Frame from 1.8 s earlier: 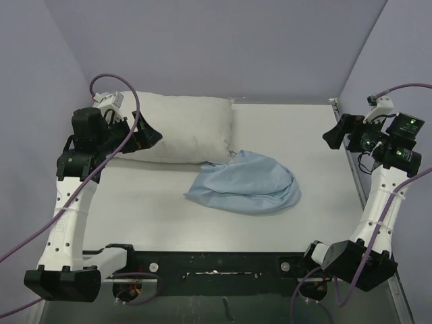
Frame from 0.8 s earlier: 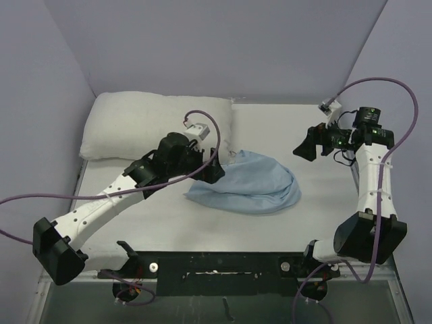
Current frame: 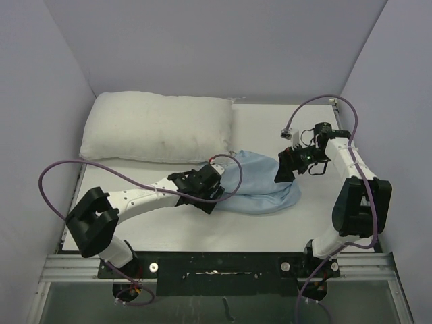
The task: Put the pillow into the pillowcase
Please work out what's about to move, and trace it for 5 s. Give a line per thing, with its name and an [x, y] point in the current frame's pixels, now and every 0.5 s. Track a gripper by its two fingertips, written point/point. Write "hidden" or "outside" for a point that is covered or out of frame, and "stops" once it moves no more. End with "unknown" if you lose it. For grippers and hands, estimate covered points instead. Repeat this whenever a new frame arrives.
light blue pillowcase: [246, 184] [246, 184] [246, 184] [248, 182] [260, 136] [271, 90] [251, 154] [247, 176] [246, 177] [250, 175] [254, 193]
robot's left gripper: [192, 195]/[209, 206] [185, 194]/[201, 204] [193, 193]/[198, 196] [199, 186]/[200, 187] [202, 179]/[203, 179] [197, 83]/[198, 83] [202, 178]/[203, 178] [186, 219]/[198, 221] [196, 164]/[216, 167] [220, 154]/[231, 158] [209, 170]/[210, 171]
robot's right gripper: [275, 181]/[286, 171] [273, 181]/[280, 167] [273, 184]/[281, 170] [287, 193]/[299, 179] [287, 182]/[288, 181] [343, 55]/[345, 54] [293, 168]/[300, 156] [285, 169]/[298, 157] [272, 163]/[283, 157] [303, 158]/[304, 158] [323, 182]/[324, 181]

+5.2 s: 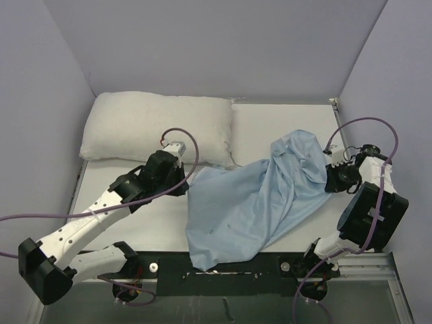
light blue pillowcase: [257, 202] [255, 205] [254, 208] [252, 207] [254, 198] [254, 198] [254, 199] [254, 201] [254, 202] [254, 197] [267, 157]
robot's left gripper: [188, 187]/[189, 187] [165, 196]/[178, 196] [202, 163]/[216, 164] [215, 159]/[230, 160] [234, 149]/[250, 153] [243, 125]/[256, 133] [260, 127]/[265, 134] [276, 131]/[282, 137] [279, 130]/[283, 139] [282, 141]/[283, 142] [248, 76]/[249, 76]
robot's right gripper: [326, 191]/[327, 190] [307, 177]/[318, 166] [282, 164]/[293, 154] [298, 126]/[299, 126] [300, 123]/[300, 122] [298, 120]/[298, 118] [296, 138]/[297, 137] [295, 143]/[296, 142] [293, 145]/[294, 144] [293, 146]/[294, 145] [326, 98]/[327, 97]

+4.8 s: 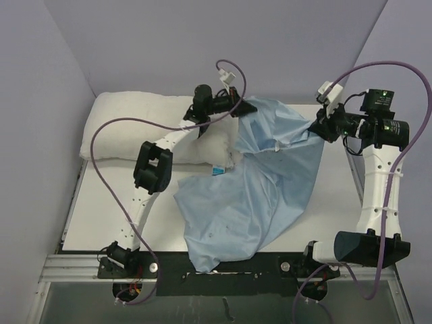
light blue pillowcase: [254, 184] [294, 104] [284, 130] [263, 159] [235, 181] [233, 182] [233, 182] [234, 182] [235, 180] [240, 169] [272, 126]
robot's left gripper: [257, 108]/[258, 109] [279, 33]/[279, 34] [271, 87]/[272, 88] [212, 147]/[214, 147] [165, 182]/[179, 180] [218, 189]/[232, 199] [215, 205]/[235, 216] [231, 213]/[235, 214] [220, 169]/[221, 170] [209, 145]/[210, 145] [183, 91]/[184, 91]
robot's right gripper: [310, 127]/[311, 126] [370, 28]/[372, 27] [341, 31]/[343, 29] [223, 122]/[224, 117] [246, 141]/[251, 116] [280, 165]/[289, 147] [280, 176]/[290, 166] [282, 175]/[295, 166] [295, 182]/[307, 168] [296, 179]/[296, 178] [365, 67]/[367, 66]

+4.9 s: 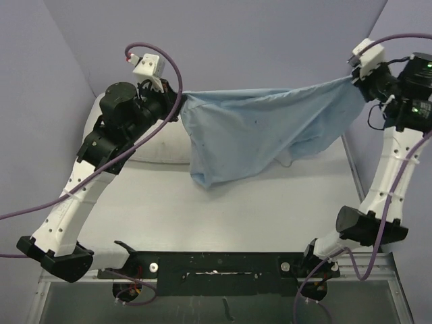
light blue pillowcase: [265, 129] [314, 109] [293, 160] [286, 172] stops
robot's left gripper: [185, 95]/[186, 95] [207, 102]/[207, 102] [228, 140]/[229, 140] [193, 121]/[208, 118] [197, 174]/[210, 176] [187, 167]/[202, 168] [182, 160]/[199, 164] [181, 159]/[199, 164] [181, 162]/[198, 166] [188, 125]/[207, 143] [198, 137]/[204, 157]
robot's right gripper: [353, 77]/[355, 76] [423, 38]/[426, 36] [338, 73]/[340, 72] [292, 117]/[308, 102] [247, 182]/[251, 168] [229, 177]/[239, 167] [236, 180]/[240, 176] [238, 184]/[244, 178] [239, 189]/[240, 188] [248, 158]/[248, 157] [254, 154]/[254, 154]

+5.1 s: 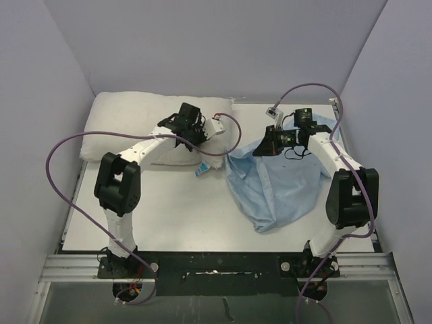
white pillow: [157, 129] [144, 130] [157, 152] [161, 162] [162, 160] [176, 163] [170, 150] [170, 150] [169, 149] [164, 148] [156, 146]
light blue pillowcase: [285, 171] [282, 169] [283, 167] [283, 167] [285, 163] [289, 158] [282, 141] [281, 140] [281, 140] [279, 141] [274, 141]
robot's left gripper: [197, 143]/[197, 145] [171, 134]/[172, 135] [165, 156]/[166, 157] [175, 170]/[176, 171] [202, 173]/[203, 174] [228, 160]/[230, 161] [215, 151]/[230, 163] [206, 156]/[222, 169] [224, 165]/[237, 186] [234, 152]/[241, 170] [227, 156]/[228, 157]
robot's right gripper: [253, 154]/[254, 154] [247, 138]/[248, 138] [238, 138]/[238, 138] [245, 135]/[246, 135] [237, 134]/[238, 133] [235, 137]/[235, 137] [244, 138]/[249, 133] [263, 158]/[267, 155] [242, 165]/[243, 164] [236, 157]/[237, 157] [238, 153]/[240, 152]

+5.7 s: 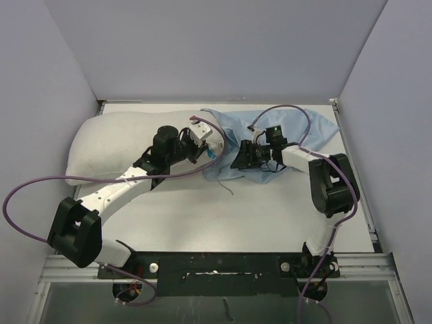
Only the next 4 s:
white pillow: [144, 144] [142, 143] [140, 139] [139, 136] [142, 139] [150, 145] [165, 153] [178, 162] [180, 163]
light blue pillowcase: [267, 142] [266, 142] [264, 141] [263, 141] [265, 142] [271, 143] [284, 154] [295, 166] [294, 167]
robot's left gripper: [208, 143]/[209, 144] [205, 138]/[206, 140] [202, 126]/[203, 127] [193, 110]/[195, 111] [203, 133]/[204, 133] [217, 152]/[218, 153] [237, 181]/[237, 182] [237, 195]/[241, 202] [180, 145]/[195, 153]
robot's right gripper: [232, 166]/[239, 167] [231, 154]/[238, 155] [232, 150]/[232, 150] [233, 158]/[233, 158] [229, 154]/[229, 154] [226, 161]/[226, 161] [230, 165]/[231, 164] [246, 186]/[247, 183] [260, 139]/[266, 133]

